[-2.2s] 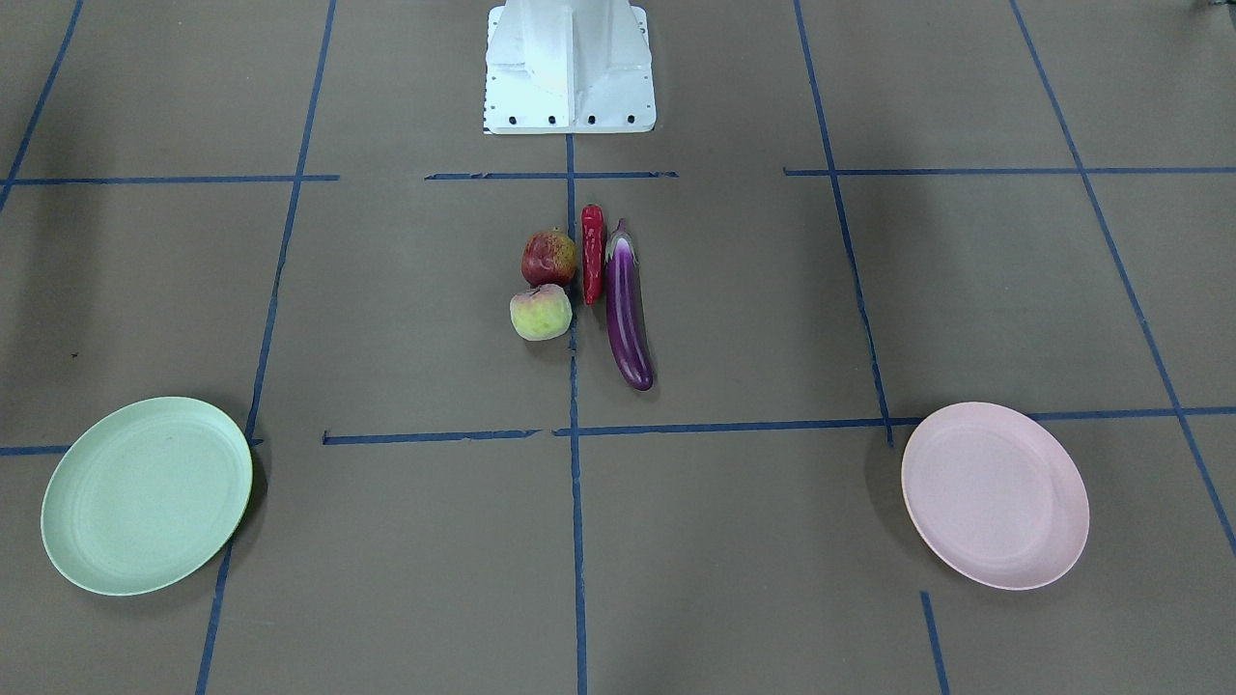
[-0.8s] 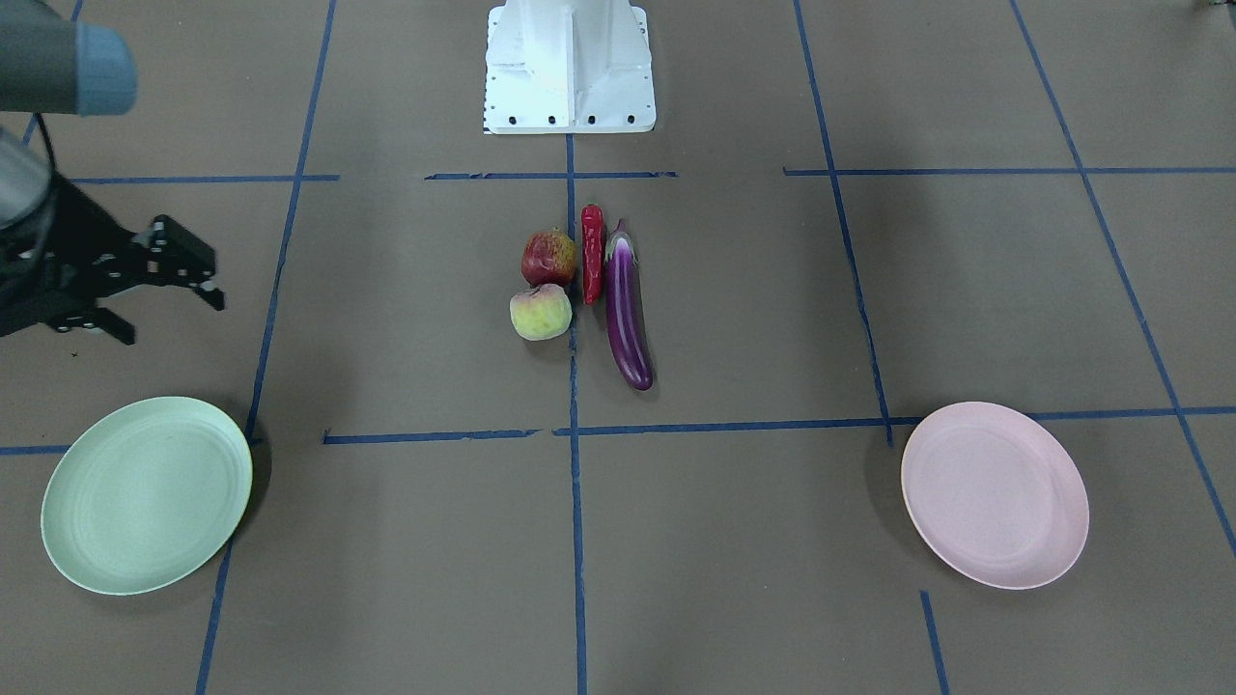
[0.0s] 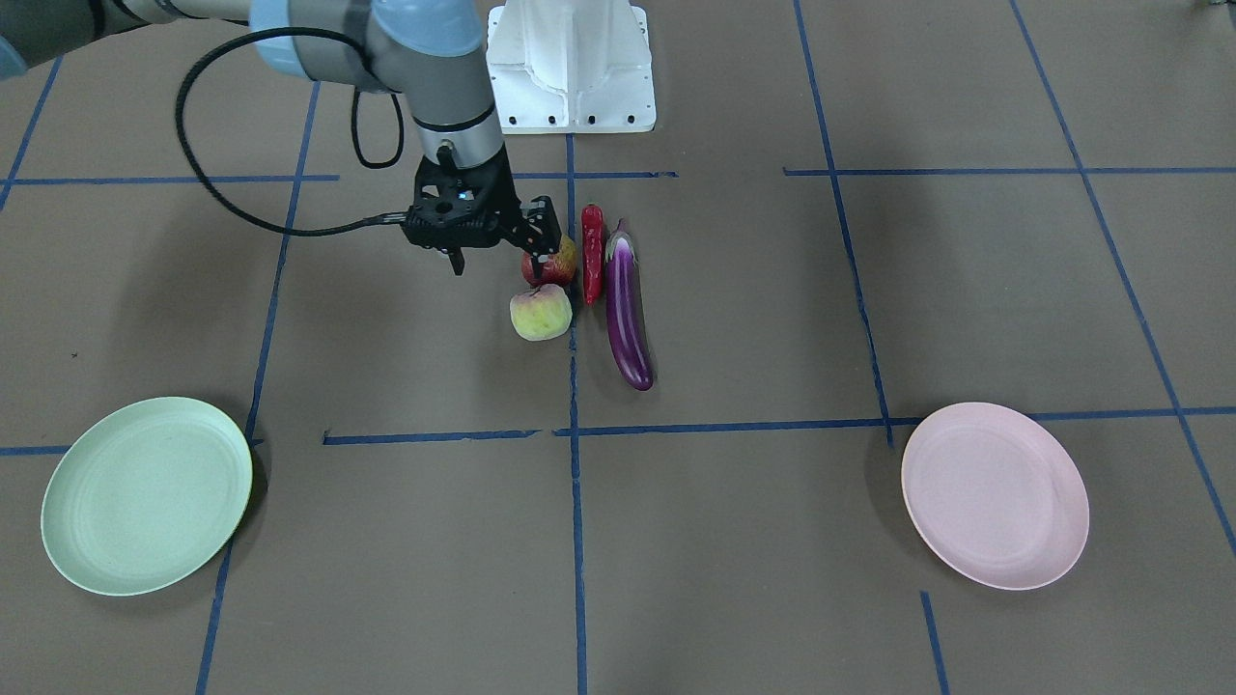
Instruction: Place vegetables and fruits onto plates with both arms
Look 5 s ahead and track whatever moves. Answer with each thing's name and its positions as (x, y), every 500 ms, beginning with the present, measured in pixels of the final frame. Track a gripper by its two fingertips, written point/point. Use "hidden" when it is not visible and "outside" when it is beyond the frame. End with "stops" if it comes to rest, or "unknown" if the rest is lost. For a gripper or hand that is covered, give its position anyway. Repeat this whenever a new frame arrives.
red pomegranate: (548, 259) (548, 259) (548, 259) (537, 256) (515, 252) (329, 335) (236, 390) (178, 433) (153, 450) stops
robot's right gripper: (536, 277)/(464, 273) (570, 270)/(503, 264) (572, 264)/(508, 258) (572, 262)/(524, 257) (551, 249)/(496, 245) (362, 328)/(294, 334) (192, 421)/(125, 436) (160, 445)/(95, 461) (215, 432)/(131, 453) (423, 367)/(344, 377) (570, 291)/(499, 293)

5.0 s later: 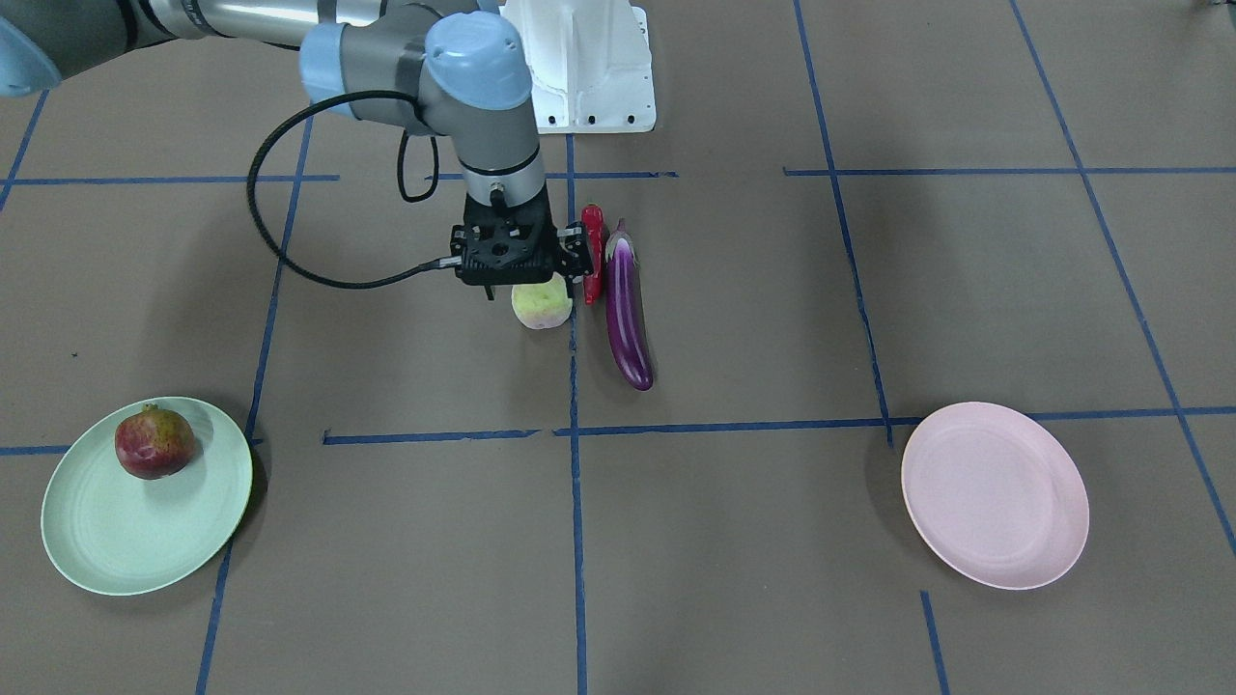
pale green peach: (541, 299) (542, 300) (544, 301) (512, 321) (383, 399) (206, 469) (112, 505) stops
robot's left gripper: outside outside outside outside outside outside outside outside outside outside/(1168, 273) (954, 310)/(882, 291)
robot's right gripper: (564, 296)/(492, 298) (580, 278)/(512, 279) (569, 295)/(504, 294) (563, 302)/(510, 301) (434, 381)/(369, 385) (194, 455)/(119, 470) (129, 498)/(56, 516) (101, 500)/(8, 520) outside outside outside

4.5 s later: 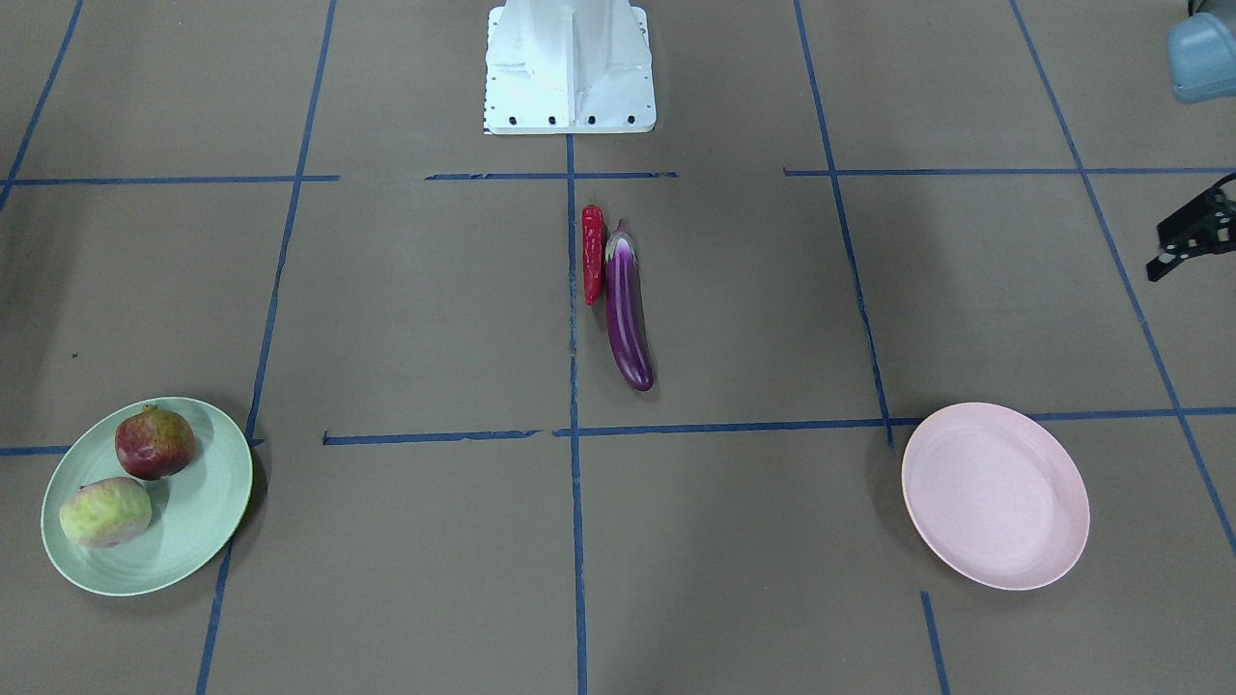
purple eggplant: (626, 309) (626, 309) (626, 309) (626, 309) (626, 309) (671, 330) (812, 397) (934, 451) (999, 478) stops
robot's left gripper: (1231, 297)/(1147, 276) (932, 310)/(861, 292) (736, 297)/(668, 293) (670, 315)/(606, 325) (654, 341)/(599, 355) (642, 349)/(618, 355) (751, 418)/(726, 423) (979, 506)/(949, 508) (1035, 516)/(980, 517) (963, 463)/(884, 461) (725, 316)/(656, 312)

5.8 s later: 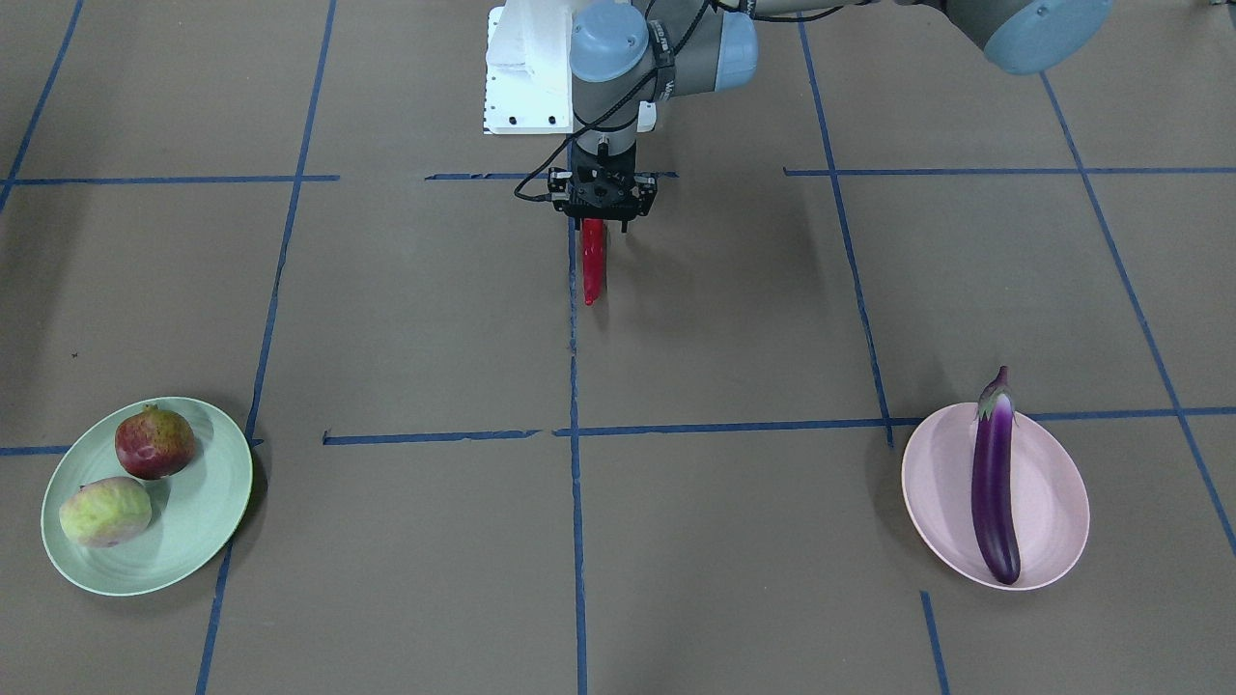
red chili pepper: (593, 253) (657, 307) (781, 384) (977, 487) (1024, 520) (1030, 521) stops
robot's left gripper: (623, 230)/(571, 227) (623, 250)/(603, 250) (776, 347)/(753, 350) (990, 441)/(965, 443) (1026, 473)/(985, 475) (1109, 471)/(1027, 466) (1226, 414)/(1146, 402) outside outside outside outside

